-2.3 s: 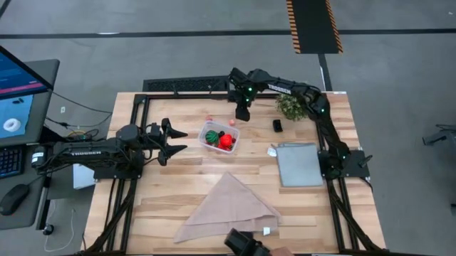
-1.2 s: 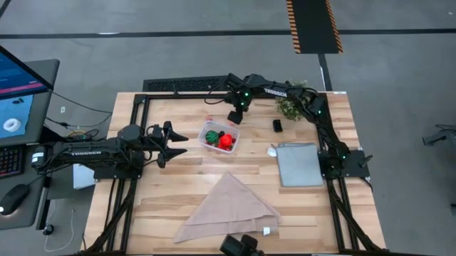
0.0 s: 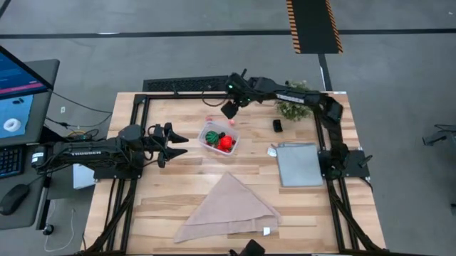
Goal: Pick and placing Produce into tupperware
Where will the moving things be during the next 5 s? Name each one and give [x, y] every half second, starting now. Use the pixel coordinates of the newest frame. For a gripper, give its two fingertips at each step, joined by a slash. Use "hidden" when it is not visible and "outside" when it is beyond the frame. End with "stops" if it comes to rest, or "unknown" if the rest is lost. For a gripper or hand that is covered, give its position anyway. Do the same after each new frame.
robot's right gripper: [229, 108]/[236, 101] [233, 113]/[240, 107] [237, 120]/[244, 114] [238, 125]/[244, 118] [238, 130]/[243, 123] [240, 129]/[245, 122] [239, 128]/[244, 123] [234, 130]/[240, 124] [232, 126]/[237, 120] stops

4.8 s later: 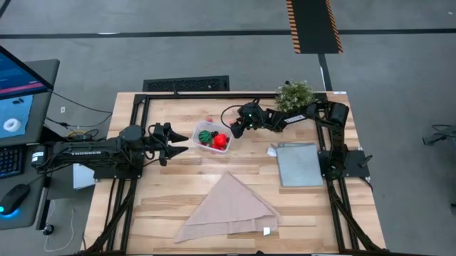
small pink fruit: [232, 123] [232, 123] [232, 123] [232, 120] [226, 119] [219, 132] [214, 132] [210, 130] stops
robot's left gripper: [189, 138]/[188, 147] [189, 138]/[188, 147] [189, 141]/[188, 150] [189, 142]/[188, 151] [188, 135]/[189, 144] [186, 130]/[189, 137] [183, 123]/[187, 129] [186, 115]/[192, 121] [186, 101]/[191, 105] [194, 93]/[198, 97] [198, 95]/[202, 100]
robot's right gripper: [230, 125]/[236, 120] [229, 126]/[236, 120] [232, 124]/[233, 123] [234, 120]/[234, 120] [227, 120]/[227, 120] [218, 132]/[218, 132] [215, 136]/[218, 129] [217, 133]/[221, 124] [238, 121]/[242, 113] [244, 127]/[248, 119] [257, 133]/[256, 122]

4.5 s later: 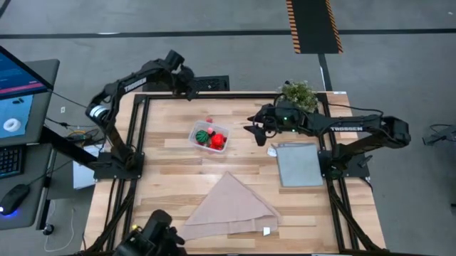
robot's left gripper: [194, 93]/[198, 97] [198, 95]/[202, 100] [203, 99]/[207, 105] [203, 103]/[207, 109] [207, 112]/[210, 119] [209, 117]/[211, 123] [209, 118]/[211, 124] [211, 120]/[211, 122] [217, 110]/[217, 113] [221, 122]/[222, 125] [219, 128]/[220, 131]
robot's right gripper: [244, 127]/[248, 119] [257, 133]/[256, 122] [269, 139]/[267, 128] [268, 147]/[265, 136] [268, 150]/[265, 139] [267, 150]/[265, 139] [267, 150]/[265, 139] [267, 150]/[265, 139] [267, 148]/[265, 137] [267, 149]/[265, 138] [267, 153]/[264, 142]

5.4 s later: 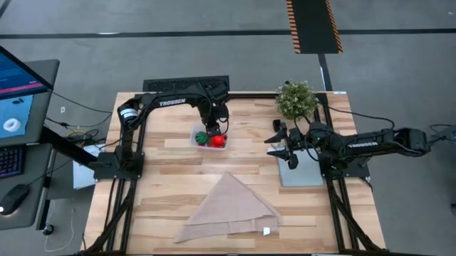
robot's left gripper: [214, 129]/[215, 132] [217, 129]/[219, 138] [248, 107]/[250, 120] [265, 123]/[265, 137] [234, 128]/[235, 144] [200, 135]/[203, 149] [185, 136]/[187, 149] [175, 135]/[178, 148] [172, 132]/[177, 143] stops
robot's right gripper: [267, 153]/[264, 142] [267, 152]/[264, 141] [266, 139]/[266, 129] [276, 146]/[272, 134] [294, 148]/[292, 135] [290, 149]/[289, 137] [289, 156]/[288, 144] [292, 156]/[291, 143] [291, 154]/[291, 142] [288, 159]/[288, 147] [288, 159]/[288, 147]

